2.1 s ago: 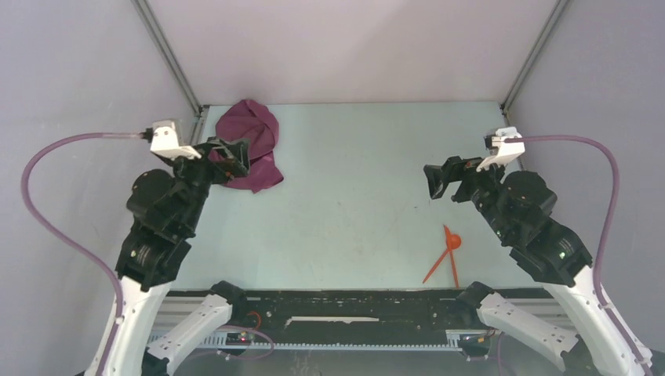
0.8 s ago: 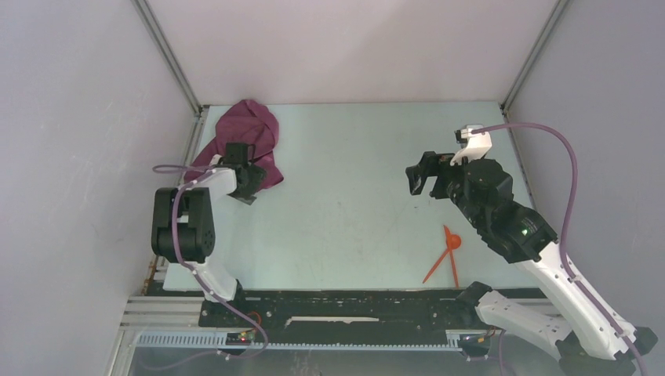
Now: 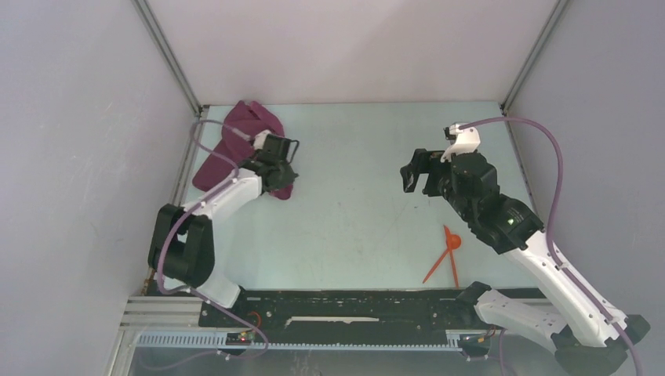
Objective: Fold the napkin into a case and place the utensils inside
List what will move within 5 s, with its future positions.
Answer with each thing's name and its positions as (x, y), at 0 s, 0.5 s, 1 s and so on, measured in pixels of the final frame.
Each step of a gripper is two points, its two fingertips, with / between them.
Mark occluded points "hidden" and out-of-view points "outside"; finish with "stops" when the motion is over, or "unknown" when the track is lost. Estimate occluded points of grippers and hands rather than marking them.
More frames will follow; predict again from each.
maroon cloth napkin: (245, 151) (268, 171) (270, 178) (269, 180) (270, 184) (272, 189) (273, 192) (276, 197) (276, 199) (277, 199) (285, 196)
robot's left gripper: (289, 179)/(289, 179) (328, 228)/(328, 228) (305, 245)/(305, 245) (299, 252)/(299, 252) (306, 255)/(306, 255) (312, 258)/(312, 258) (317, 256)/(317, 256) (332, 249)/(332, 249) (315, 262)/(315, 262) (313, 262)/(313, 262) (311, 258)/(311, 258)
robot's right gripper: (403, 169)/(434, 167) (404, 164)/(432, 169) (338, 171)/(359, 173) (292, 152)/(313, 147) (310, 163)/(330, 155) (312, 166)/(328, 160) (331, 158)/(331, 158) (387, 151)/(387, 151) (324, 180)/(339, 175) (325, 183)/(335, 178) (346, 179)/(346, 179)

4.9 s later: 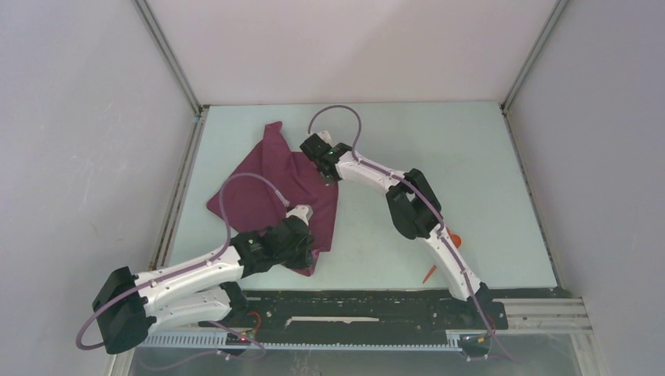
maroon cloth napkin: (277, 198) (306, 187) (306, 188) (306, 189) (306, 190) (309, 191) (315, 194) (319, 195) stops
robot's left gripper: (313, 260)/(313, 260) (305, 236)/(305, 236) (278, 222)/(278, 222) (305, 251)/(305, 251) (312, 251)/(312, 251) (312, 253)/(312, 253) (317, 253)/(329, 257) (314, 253)/(340, 264) (322, 258)/(341, 266) (329, 262)/(341, 267) (316, 246)/(316, 246)
robot's right gripper: (339, 177)/(339, 177) (389, 171)/(389, 171) (379, 210)/(379, 210) (387, 189)/(404, 193) (384, 185)/(399, 189) (400, 188)/(400, 188) (419, 185)/(419, 185) (422, 192)/(422, 192) stops

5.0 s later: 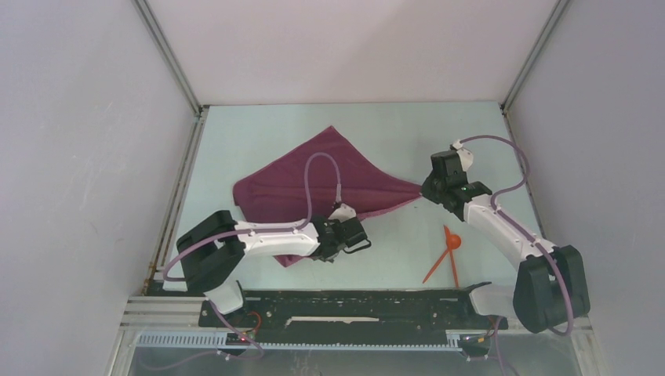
maroon cloth napkin: (319, 192) (336, 177) (337, 172) (334, 188) (329, 191) (322, 189) stops
robot's left gripper: (318, 248)/(318, 248) (282, 181)/(282, 181) (209, 123)/(209, 123) (203, 99)/(203, 99) (253, 101)/(253, 101) (251, 112)/(273, 115) (222, 201)/(248, 189) (243, 233)/(261, 215) (254, 237)/(268, 216) (227, 255)/(243, 230) (242, 243)/(260, 221)
robot's right gripper: (425, 190)/(425, 190) (430, 163)/(430, 163) (437, 133)/(437, 133) (440, 109)/(440, 109) (409, 110)/(409, 110) (387, 112)/(407, 117) (374, 189)/(394, 190) (371, 198)/(389, 199) (374, 193)/(391, 195) (383, 195)/(402, 199) (375, 220)/(394, 225)

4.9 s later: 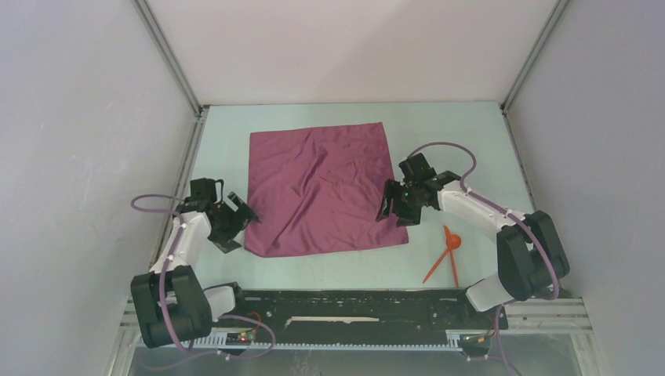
robot's left gripper: (240, 244)/(259, 222) (242, 243)/(259, 221) (245, 243)/(262, 221) (246, 242)/(259, 217) (240, 249)/(258, 227) (259, 250)/(275, 229) (242, 238)/(259, 214) (251, 235)/(272, 218) (249, 224)/(271, 209) stops
robot's right gripper: (378, 219)/(396, 224) (369, 211)/(390, 215) (372, 207)/(393, 211) (374, 207)/(395, 211) (394, 219)/(415, 227) (391, 216)/(411, 225) (391, 215)/(412, 224) (398, 229)/(414, 237) (403, 234)/(410, 238) (401, 236)/(411, 243) (402, 239)/(410, 244)

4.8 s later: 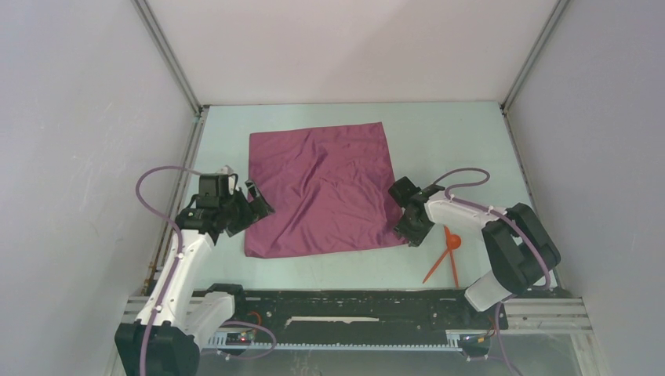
maroon cloth napkin: (323, 191) (323, 191) (323, 191) (323, 191) (323, 191) (323, 191) (323, 191) (323, 191) (323, 191) (323, 186) (315, 177)
robot's left gripper: (249, 224)/(272, 210) (249, 223)/(272, 210) (243, 252)/(262, 235) (245, 259)/(254, 247) (247, 262)/(254, 252) (248, 260)/(255, 251) (244, 261)/(254, 247) (246, 263)/(256, 251) (252, 258)/(255, 254) (255, 248)/(255, 248) (234, 175)/(234, 175)
robot's right gripper: (402, 238)/(410, 244) (403, 237)/(403, 237) (406, 238)/(406, 238) (407, 234)/(407, 234) (409, 234)/(409, 234) (409, 234)/(409, 234) (409, 234)/(409, 234) (409, 235)/(409, 235) (410, 235)/(410, 235) (405, 229)/(405, 229) (390, 183)/(390, 183)

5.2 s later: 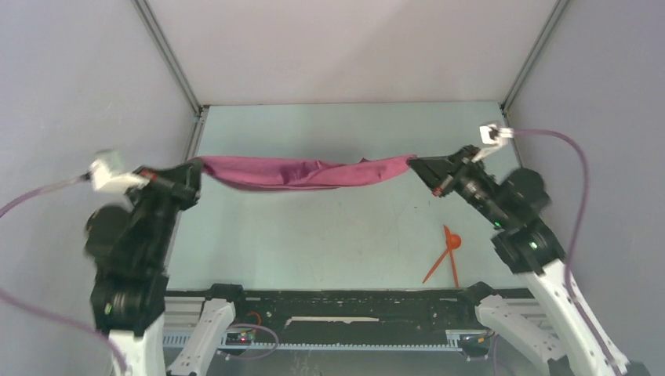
maroon cloth napkin: (306, 173) (300, 198) (303, 202) (310, 187) (313, 200) (314, 208) stops
robot's left gripper: (199, 155)/(199, 155) (184, 136)/(184, 136) (221, 143)/(221, 143) (234, 140)/(234, 140) (246, 194)/(246, 194) (249, 245)/(249, 245) (243, 248)/(243, 248) (243, 248)/(243, 248) (243, 248)/(243, 248) (243, 249)/(243, 249) (245, 256)/(245, 256)
robot's right gripper: (407, 159)/(407, 159) (395, 131)/(395, 131) (368, 114)/(368, 114) (356, 105)/(356, 105) (377, 153)/(377, 153) (395, 203)/(395, 203) (394, 211)/(394, 211) (394, 214)/(394, 214) stops

